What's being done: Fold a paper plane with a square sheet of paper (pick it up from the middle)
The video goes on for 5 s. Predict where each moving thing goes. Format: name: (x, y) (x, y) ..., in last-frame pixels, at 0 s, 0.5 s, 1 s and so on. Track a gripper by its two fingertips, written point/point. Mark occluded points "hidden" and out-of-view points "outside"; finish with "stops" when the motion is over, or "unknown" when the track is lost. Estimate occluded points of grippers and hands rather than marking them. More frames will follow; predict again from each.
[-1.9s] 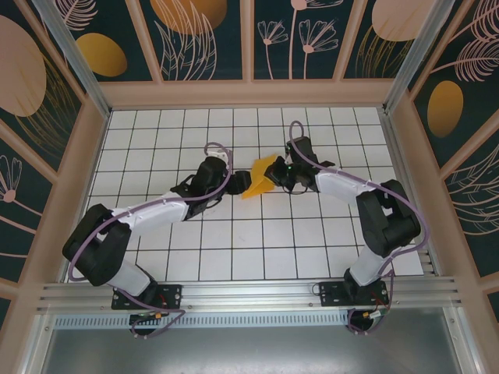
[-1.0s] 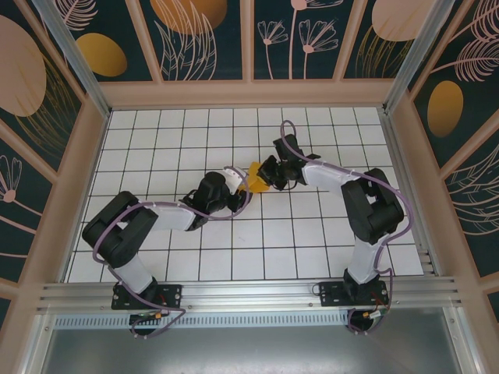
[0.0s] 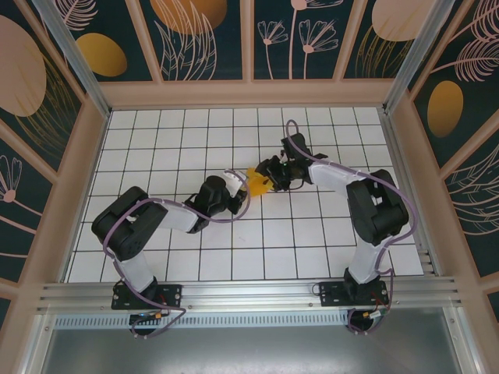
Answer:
robot's left gripper: (244, 188)/(246, 190) (244, 195)/(247, 197) (250, 198)/(250, 199) (250, 201)/(252, 201) (245, 199)/(252, 200) (244, 191)/(250, 192) (250, 198)/(252, 198) (250, 198)/(252, 198) (250, 199)/(251, 199) (247, 185)/(249, 185) (252, 193)/(254, 193)
robot's right gripper: (256, 174)/(264, 183) (263, 186)/(268, 191) (257, 190)/(262, 193) (255, 192)/(261, 196) (255, 191)/(263, 195) (255, 191)/(264, 195) stops

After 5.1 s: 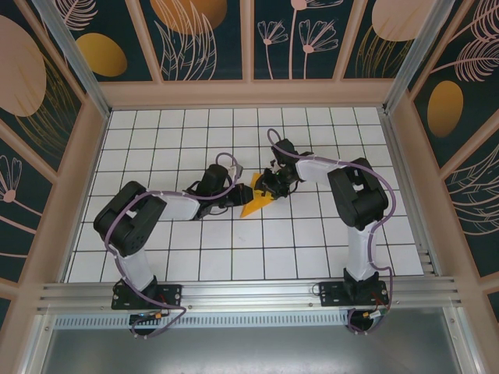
robot's right gripper: (258, 194)/(264, 197) (258, 194)/(264, 197) (258, 194)/(264, 198) (259, 194)/(264, 198) (258, 191)/(264, 195) (263, 181)/(263, 181) (257, 191)/(258, 191) (262, 188)/(262, 188) (276, 167)/(276, 167) (261, 176)/(261, 177) (276, 169)/(277, 170)

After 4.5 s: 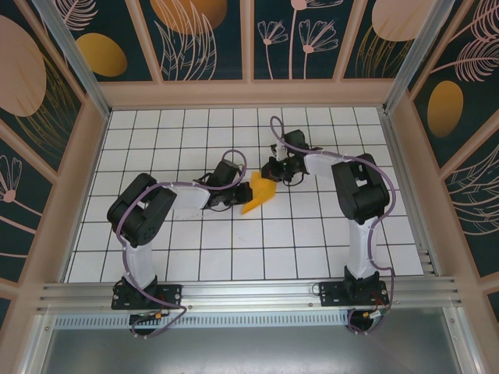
robot's left gripper: (250, 196)/(250, 196) (249, 196)/(250, 196) (250, 196)/(250, 196) (250, 195)/(250, 195) (254, 190)/(258, 189) (253, 200)/(257, 199) (249, 204)/(253, 203) (248, 208)/(251, 207) (247, 209)/(250, 209) (242, 207)/(245, 207) (242, 210)/(243, 210)
robot's right gripper: (261, 176)/(261, 177) (277, 169)/(277, 169) (264, 176)/(264, 176) (260, 189)/(260, 189) stops

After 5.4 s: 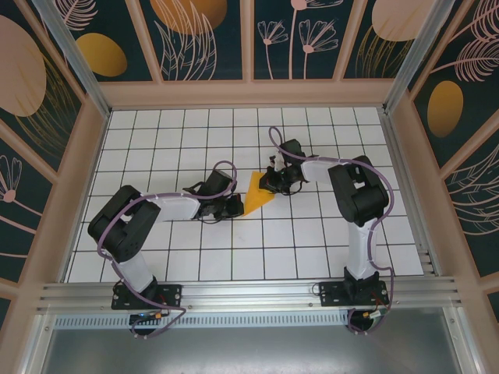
robot's left gripper: (242, 211)/(242, 211) (243, 208)/(244, 208) (242, 214)/(243, 214) (240, 214)/(241, 214) (253, 195)/(255, 194) (254, 198)/(256, 197) (250, 206)/(251, 206) (245, 212)/(245, 212) (240, 214)/(241, 214) (247, 208)/(248, 208) (247, 210)/(248, 210)

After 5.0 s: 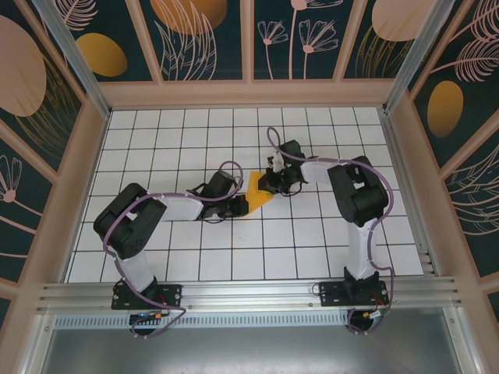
yellow folded paper: (259, 190) (259, 190) (259, 190) (259, 190) (258, 189) (257, 189) (256, 189) (254, 183) (252, 175) (249, 168) (232, 165)
robot's left gripper: (247, 210)/(248, 210) (247, 210)/(248, 210) (247, 210)/(247, 210) (245, 209)/(248, 208) (233, 183)/(245, 180) (220, 187)/(236, 182) (217, 189)/(233, 183) (212, 188)/(231, 180) (232, 179)/(244, 169) (243, 177)/(245, 173) (235, 176)/(237, 175)
robot's right gripper: (258, 189)/(258, 190) (252, 199)/(252, 199) (254, 197)/(254, 197) (274, 167)/(275, 167) (265, 176)/(273, 182) (261, 183)/(267, 188) (257, 182)/(261, 186) (254, 179)/(255, 179) (251, 161)/(251, 161) (250, 159)/(250, 159) (263, 153)/(269, 159)

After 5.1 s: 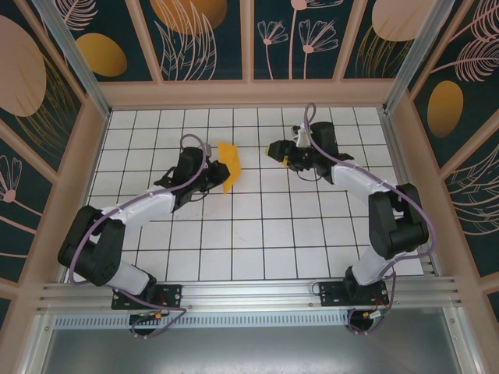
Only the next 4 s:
yellow folded paper: (228, 164) (222, 173) (227, 178) (228, 178) (233, 181) (241, 185) stops
robot's left gripper: (226, 172)/(228, 171) (206, 174)/(210, 174) (224, 177)/(240, 174) (192, 171)/(214, 160) (183, 178)/(204, 165) (186, 180)/(207, 168) (199, 186)/(216, 173) (212, 191)/(225, 178) (224, 196)/(237, 184)
robot's right gripper: (266, 152)/(276, 158) (276, 160)/(294, 166) (275, 163)/(294, 169) (236, 182)/(246, 182) (226, 189)/(234, 189) (245, 198)/(252, 195) (250, 189)/(257, 190) (252, 187)/(258, 189) (256, 192)/(260, 193)

